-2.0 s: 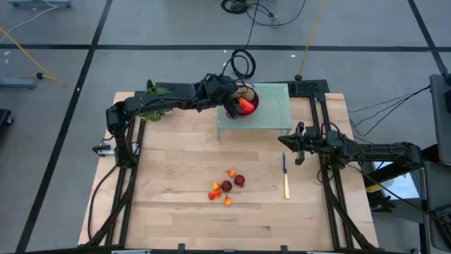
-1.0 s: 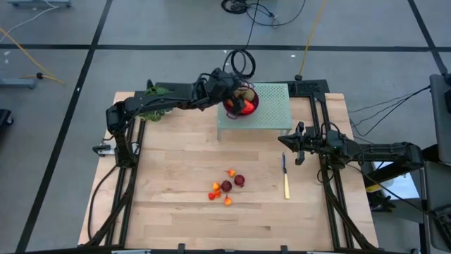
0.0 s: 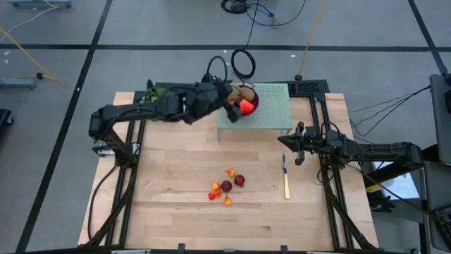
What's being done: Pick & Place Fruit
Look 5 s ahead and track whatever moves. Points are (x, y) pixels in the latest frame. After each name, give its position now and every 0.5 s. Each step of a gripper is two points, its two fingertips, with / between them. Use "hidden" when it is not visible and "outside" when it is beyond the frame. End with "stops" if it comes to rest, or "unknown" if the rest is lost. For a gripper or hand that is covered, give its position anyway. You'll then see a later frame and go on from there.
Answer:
robot's left gripper: (232, 80)/(244, 94) (236, 111)/(247, 126) (230, 138)/(239, 154) (223, 163)/(232, 178) (221, 178)/(230, 193) (221, 171)/(232, 182) (222, 177)/(235, 185) (231, 185)/(243, 194) (229, 185)/(242, 195) (226, 181)/(237, 192) (225, 180)/(236, 191)

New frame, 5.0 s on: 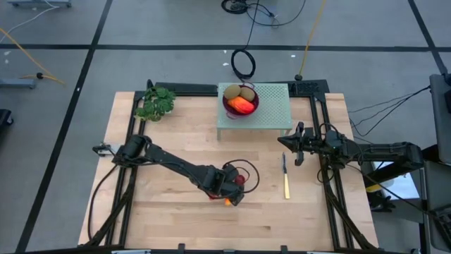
dark purple round fruit: hidden hidden hidden hidden hidden hidden hidden hidden (242, 129) (242, 109) (239, 100)
robot's left gripper: (225, 180)/(236, 191) (222, 181)/(233, 192) (222, 179)/(232, 190) (222, 179)/(231, 191) (221, 179)/(231, 190) (224, 181)/(230, 188) (224, 176)/(230, 183) (225, 158)/(232, 163) (239, 132)/(247, 135) (239, 103)/(247, 107) (236, 93)/(244, 98)

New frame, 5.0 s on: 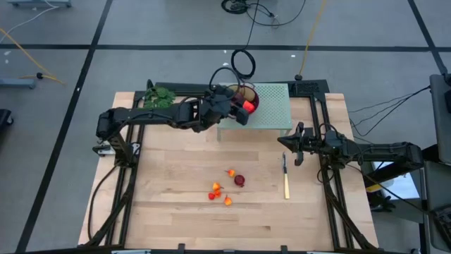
dark purple round fruit: (239, 100) (237, 102) (234, 101) hidden hidden hidden hidden (231, 106) stops
robot's left gripper: (236, 93)/(244, 98) (233, 95)/(241, 101) (231, 96)/(239, 100) (233, 101)/(241, 106) (231, 102)/(239, 107) (231, 102)/(238, 108) (230, 100)/(240, 109) (231, 93)/(242, 102) (227, 93)/(239, 101) (224, 111)/(235, 122) (218, 120)/(228, 130)

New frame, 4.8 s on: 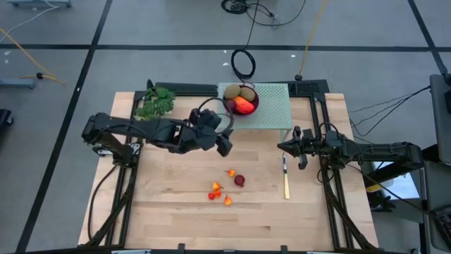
robot's left gripper: (222, 118)/(233, 129) (214, 121)/(220, 129) (208, 130)/(209, 133) (198, 138)/(198, 139) (183, 142)/(183, 144) (174, 147)/(174, 148) (170, 149)/(170, 149) stops
robot's right gripper: (277, 146)/(277, 146) (278, 145)/(277, 143) (277, 146)/(276, 143) (270, 149)/(270, 146) (262, 152)/(262, 148) (251, 154)/(252, 150) (245, 164)/(246, 159) (239, 181)/(240, 176) (239, 185)/(240, 178) (239, 183)/(239, 172) (236, 184)/(237, 173)

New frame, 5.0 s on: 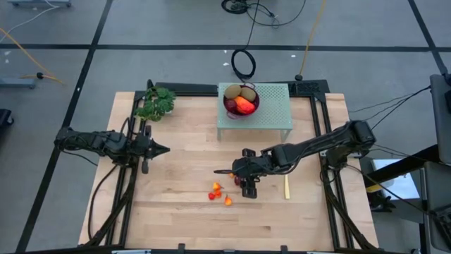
robot's right gripper: (236, 184)/(237, 173) (236, 185)/(237, 174) (238, 182)/(238, 172) (238, 184)/(238, 174) (236, 184)/(238, 174) (236, 181)/(239, 171) (236, 181)/(240, 172) (235, 178)/(240, 170) (235, 178)/(240, 170) (237, 182)/(245, 170) (236, 182)/(245, 170)

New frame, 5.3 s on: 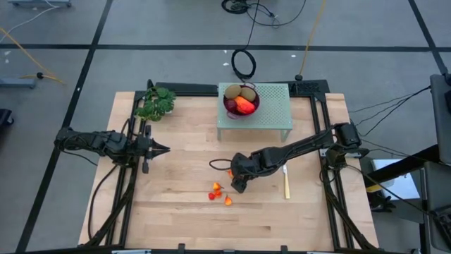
dark red round fruit: hidden (253, 180) (262, 183) (263, 182) (263, 182) (263, 182) (263, 182) hidden hidden hidden hidden
robot's right gripper: (235, 182)/(244, 171) (235, 182)/(244, 170) (233, 179)/(242, 168) (231, 180)/(239, 168) (234, 189)/(240, 176) (238, 197)/(241, 184) (239, 190)/(242, 176) (258, 187)/(259, 170) (264, 187)/(264, 170) (264, 192)/(264, 176) (262, 194)/(261, 178)

